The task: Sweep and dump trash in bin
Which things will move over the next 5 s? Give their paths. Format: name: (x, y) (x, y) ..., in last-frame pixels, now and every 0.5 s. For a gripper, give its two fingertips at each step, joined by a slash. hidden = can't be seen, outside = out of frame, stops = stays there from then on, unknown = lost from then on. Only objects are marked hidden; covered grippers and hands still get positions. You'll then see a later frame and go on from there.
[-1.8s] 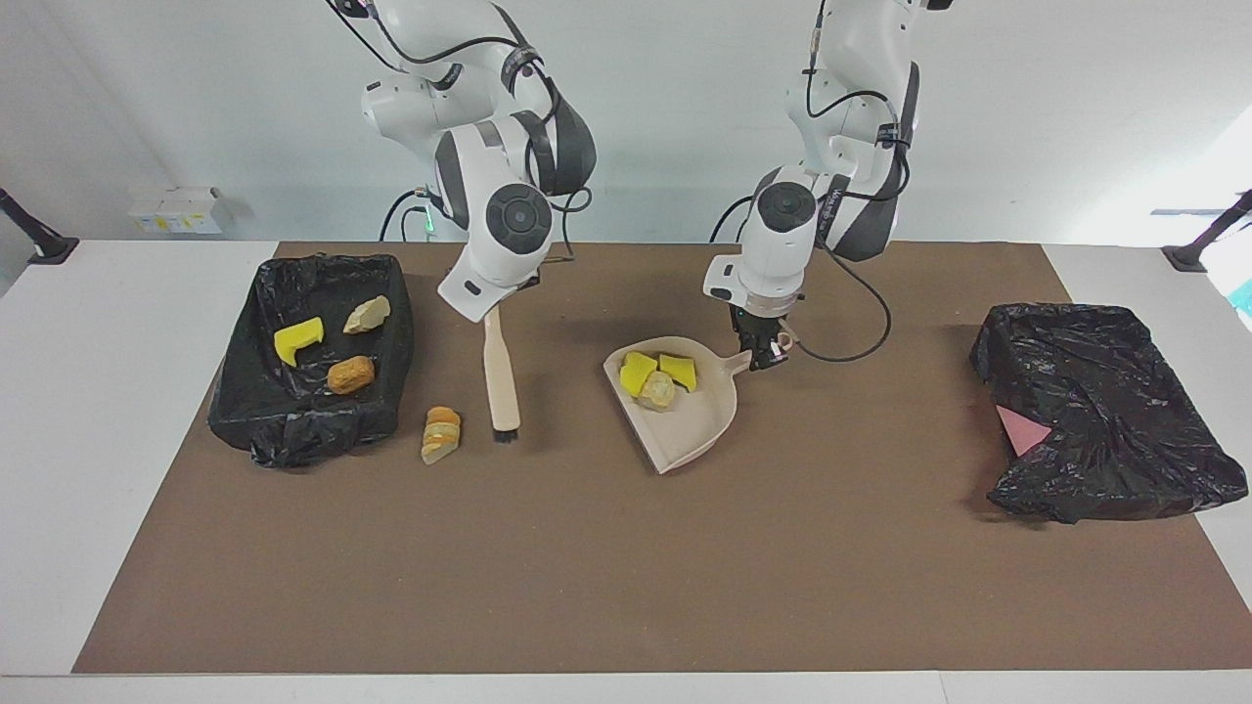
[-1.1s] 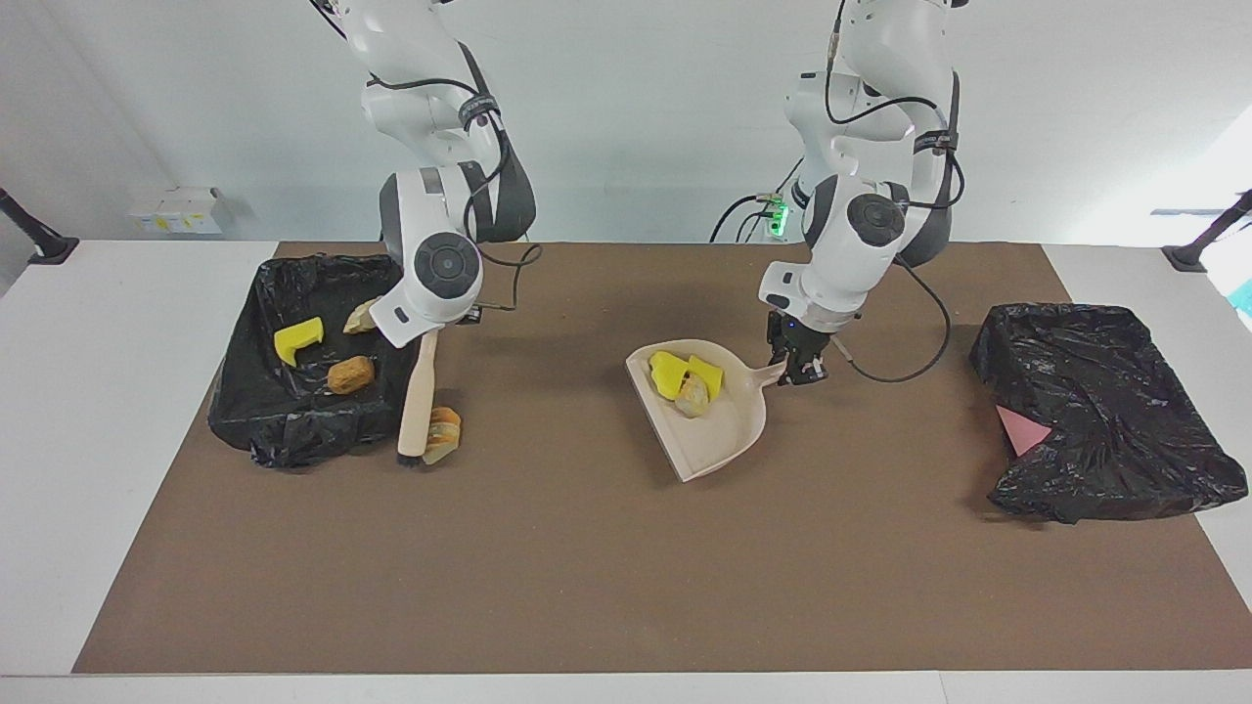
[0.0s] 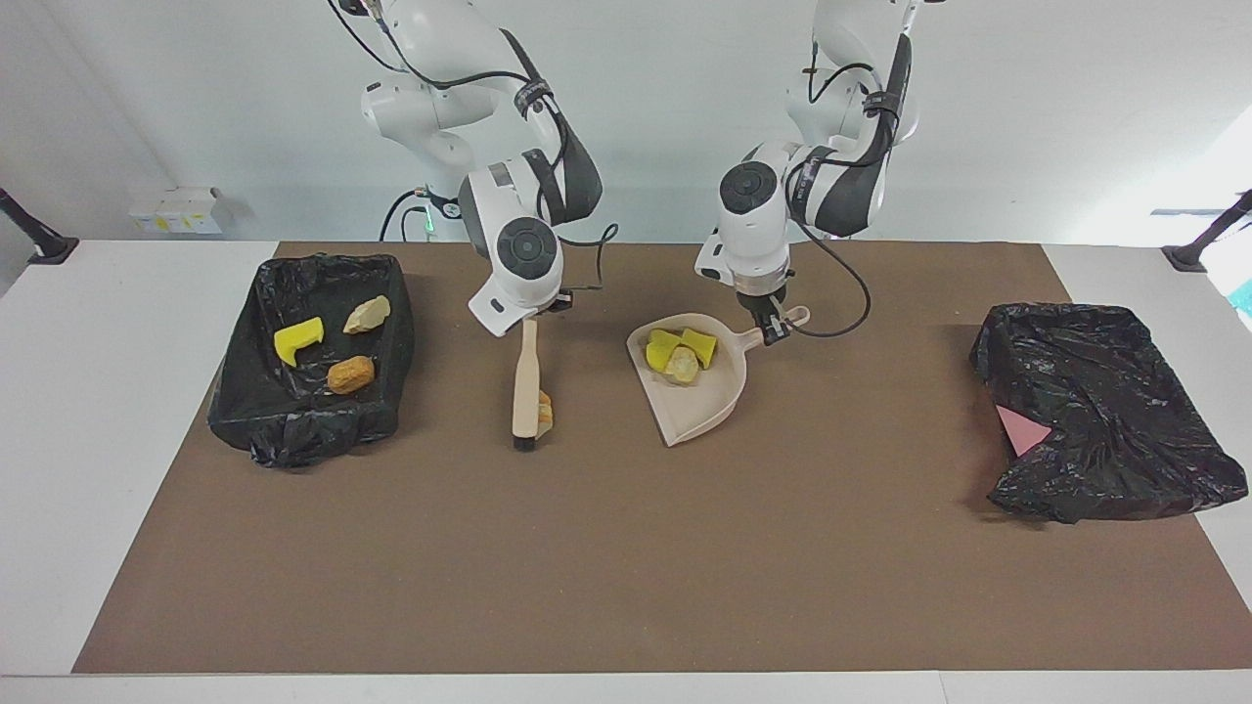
beige hand brush: (526, 381) (569, 370) (606, 352) (634, 330) (631, 325) (620, 324) (613, 323) (614, 312) (635, 302) (650, 305) (649, 299)
beige dustpan: (694, 374) (693, 368) (683, 362) (679, 365) (679, 378) (690, 390) (731, 411) (795, 410) (880, 372) (961, 343) (1046, 342)
orange striped bread piece: (538, 413) (581, 403) (619, 384) (651, 367) (649, 381) (656, 405) (694, 422) (755, 416) (840, 378) (922, 351) (1006, 349)
yellow sponge chunk: (661, 348) (659, 344) (652, 338) (654, 336) (656, 349) (660, 362) (695, 379) (756, 373) (839, 333) (915, 306) (997, 307)
yellow sponge wedge: (698, 346) (697, 340) (689, 335) (687, 336) (688, 351) (693, 364) (732, 381) (792, 380) (874, 348) (954, 323) (1037, 322)
pale beige food lump: (681, 366) (681, 360) (671, 354) (677, 356) (678, 372) (686, 384) (728, 404) (790, 404) (874, 369) (955, 345) (1038, 343)
robot's left gripper: (763, 330)/(770, 343) (760, 322)/(767, 334) (750, 318)/(758, 331) (742, 325)/(749, 338) (752, 344)/(760, 357) (749, 350)/(757, 363) (791, 371)/(801, 385) (865, 375)/(876, 390) (956, 349)/(967, 366) (1033, 325)/(1045, 342) (1126, 320)/(1140, 334)
robot's right gripper: (524, 309)/(538, 310) (560, 300)/(573, 300) (591, 283)/(604, 282) (615, 262)/(629, 260) (609, 250)/(624, 249) (602, 252)/(616, 250) (594, 251)/(609, 249) (592, 242)/(606, 240) (619, 237)/(632, 236) (641, 247)/(654, 247) (637, 245)/(650, 245)

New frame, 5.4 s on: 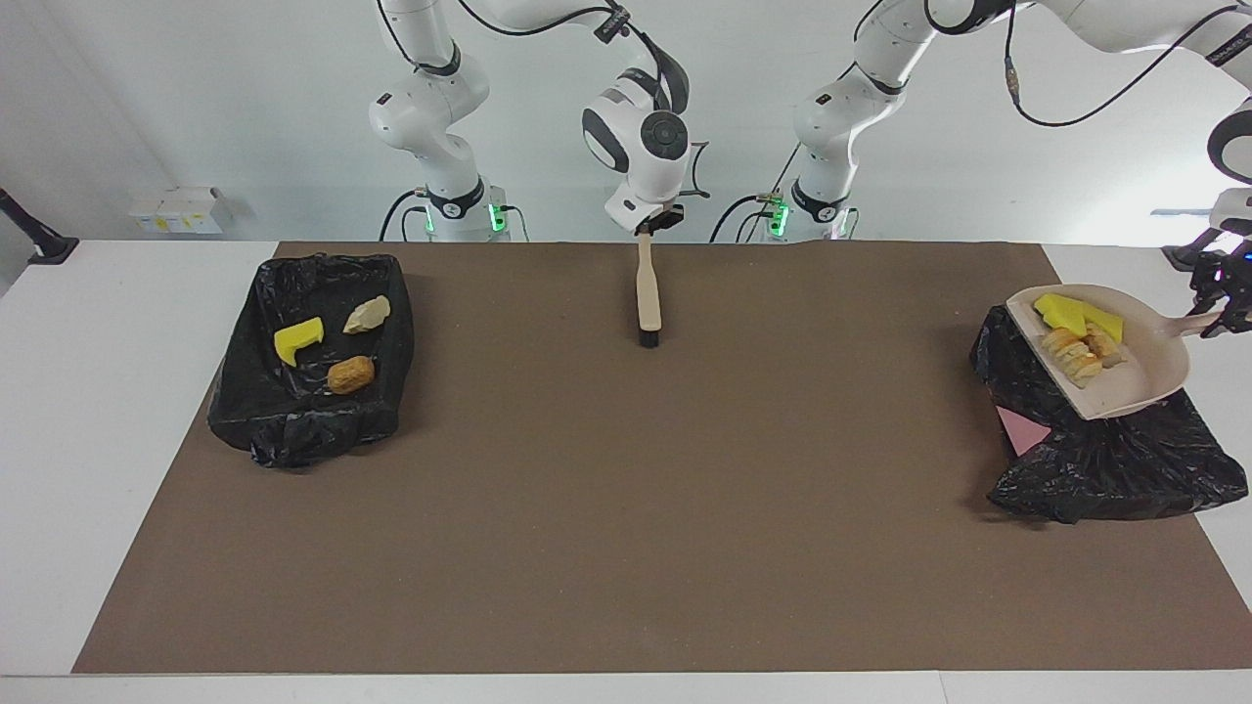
beige dustpan: (1109, 346) (1163, 342) (1168, 346) (1207, 308) (1141, 338) (1024, 371) (929, 384) (837, 383) (731, 383) (677, 406) (662, 417)
orange striped bread piece: (1070, 356) (1111, 362) (1090, 381) stops
yellow sponge chunk: (1060, 313) (1107, 311) (1083, 336) stops
yellow sponge wedge: (1103, 325) (1161, 311) (1143, 322) (1127, 368) stops
pale beige food lump: (1101, 346) (1150, 342) (1066, 397) stops
robot's left gripper: (1201, 316)/(1214, 331) outside outside outside (1239, 237)/outside (1082, 276)/(1105, 284) (942, 295)/(964, 299) (826, 302)/(846, 303) (735, 300)/(754, 303) (671, 332)/(689, 334) (655, 350)/(674, 351)
robot's right gripper: (637, 232)/(649, 232) (632, 218)/(644, 218) (628, 225)/(645, 224) (630, 233)/(659, 232) (593, 272)/(637, 275) (502, 291)/(558, 301) (398, 262)/(461, 274) (355, 245)/(420, 257) (342, 240)/(408, 249) stops

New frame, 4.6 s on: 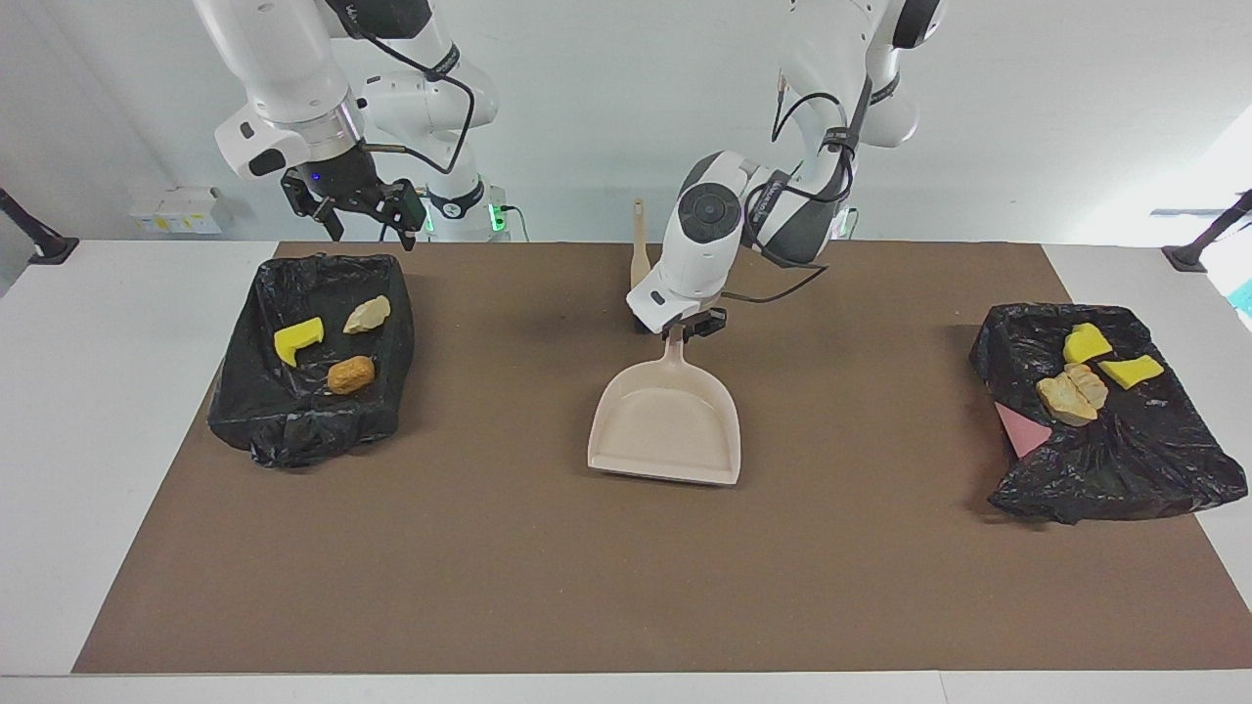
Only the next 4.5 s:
robot's left gripper: (666, 338)/(683, 340) (652, 351)/(680, 353) (691, 374)/(745, 371) (786, 398)/(842, 390) (888, 374)/(947, 370) (953, 341)/(1018, 344) (964, 320)/(1033, 326) (964, 271)/(1032, 277) (962, 256)/(1030, 262) (960, 254)/(1028, 260)

